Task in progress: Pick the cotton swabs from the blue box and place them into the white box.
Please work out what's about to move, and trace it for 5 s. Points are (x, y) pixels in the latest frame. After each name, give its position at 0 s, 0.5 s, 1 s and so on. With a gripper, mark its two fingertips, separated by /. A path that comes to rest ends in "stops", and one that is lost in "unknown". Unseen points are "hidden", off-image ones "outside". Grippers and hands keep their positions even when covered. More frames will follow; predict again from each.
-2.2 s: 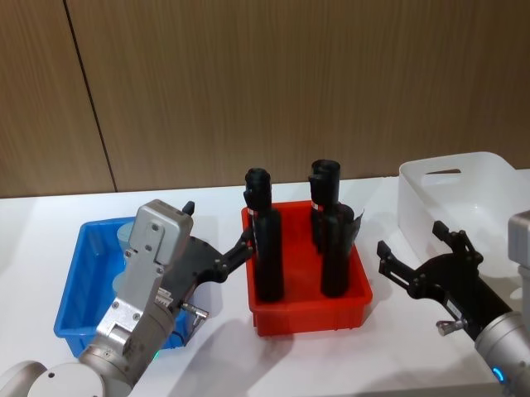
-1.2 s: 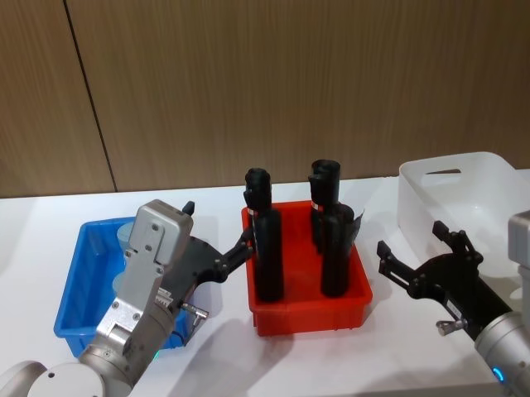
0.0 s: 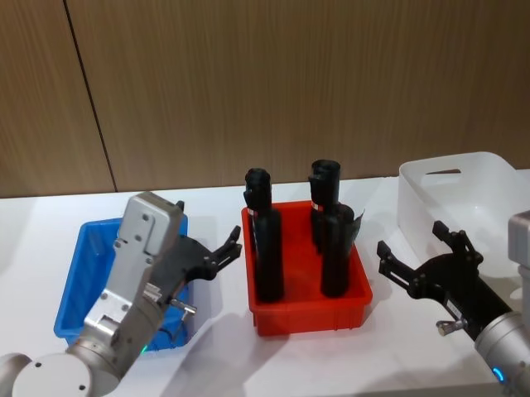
cotton swab jar with teal lid: hidden (132, 295) (132, 295) (132, 295) (132, 295) (132, 295) (134, 293) (147, 273) (160, 253) (193, 237) (234, 222)
robot's left gripper: (181, 211)/(235, 235) (154, 222)/(207, 239) (133, 243)/(184, 252) (117, 257)/(167, 260) (107, 268)/(156, 269) (108, 277)/(155, 277) (118, 281)/(156, 282) (123, 271)/(155, 274) (140, 237)/(172, 244) (182, 203)/(214, 214) (227, 194)/(257, 208)

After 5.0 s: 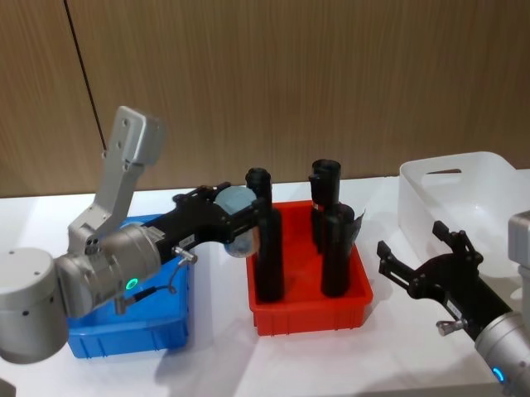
cotton swab jar with teal lid: (237, 221) (260, 223) (264, 223) stops
robot's left gripper: (229, 194)/(259, 208) (253, 195)/(281, 210) (260, 195)/(287, 210) stops
robot's right gripper: (381, 244)/(434, 225) (381, 244)/(434, 225) (376, 246)/(429, 226) (350, 260)/(397, 234) (314, 275)/(354, 246) (288, 275)/(324, 247) (271, 271)/(307, 242) (261, 261)/(297, 230) (255, 254)/(291, 223) (250, 252)/(286, 221) (249, 241)/(272, 221)

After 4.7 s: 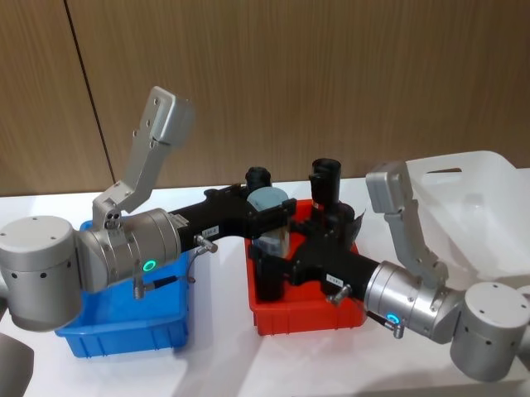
cotton swab jar with teal lid: (269, 223) (267, 222) (262, 218) (300, 214) (338, 209) (376, 204) (440, 193) (458, 213) (476, 233) (486, 255) (487, 264)
robot's right gripper: (249, 248)/(282, 220) (247, 240)/(270, 220) (241, 237)/(264, 216) (246, 235)/(269, 215) (290, 230)/(314, 213) (354, 214)/(380, 202) (418, 199)/(447, 191) (457, 202)/(487, 196) (471, 205)/(501, 200) (466, 208)/(513, 201) (467, 206)/(513, 200)

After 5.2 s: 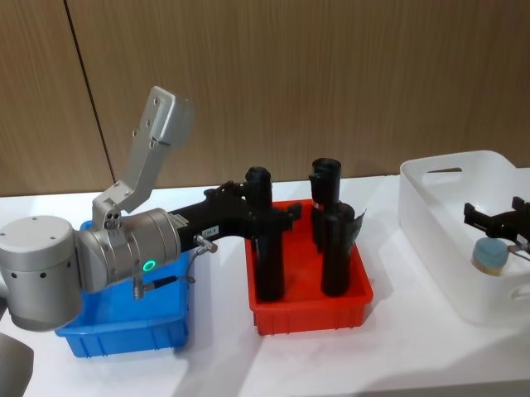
robot's left gripper: (255, 192)/(296, 214) (254, 193)/(295, 215) (232, 200)/(277, 225) (211, 206)/(260, 231) (193, 211)/(246, 235) stops
robot's right gripper: (466, 206)/(513, 200) (464, 206)/(511, 200) (442, 216)/(489, 206) (416, 228)/(465, 214) (391, 240)/(442, 222) (381, 244)/(434, 225) (381, 244)/(434, 225) (381, 244)/(434, 225) (376, 244)/(427, 224) (370, 250)/(416, 228) (365, 251)/(405, 230)

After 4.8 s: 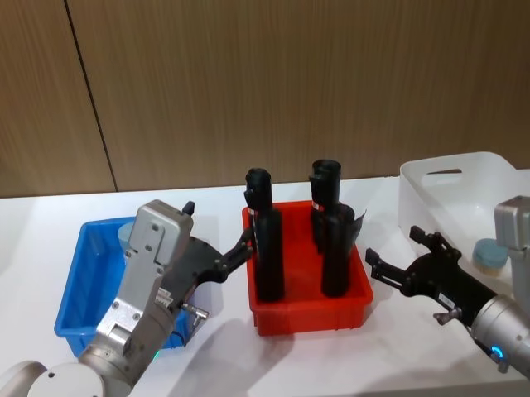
black roll of bags: (337, 251) (337, 251) (337, 251) (337, 251) (337, 251) (337, 251) (339, 247) (339, 241) (356, 213) (373, 184) (395, 158)
robot's right gripper: (368, 251)/(410, 229) (358, 252)/(396, 230) (343, 254)/(379, 233) (330, 249)/(365, 228) (326, 241)/(361, 221) (323, 235)/(358, 215) (322, 228)/(346, 214) (325, 222)/(343, 211) (330, 196)/(350, 184) (347, 159)/(369, 148) (384, 134)/(410, 124)

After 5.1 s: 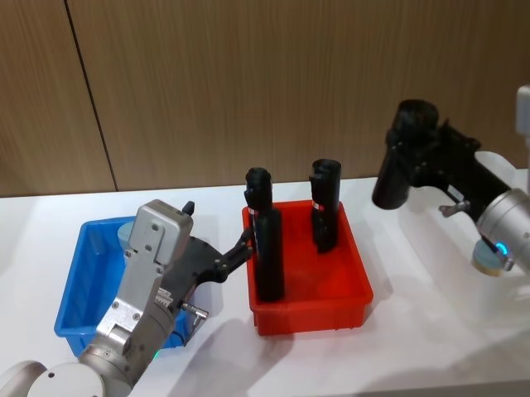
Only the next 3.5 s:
black roll of bags: (404, 155) (445, 149) (479, 158) (470, 175) (462, 191) (451, 204) (451, 226) (451, 226)
robot's right gripper: (391, 132)/(417, 121) (431, 126)/(459, 116) (464, 135)/(492, 126) (474, 142)/(500, 135) (457, 155)/(491, 146) (445, 161)/(491, 148) stops

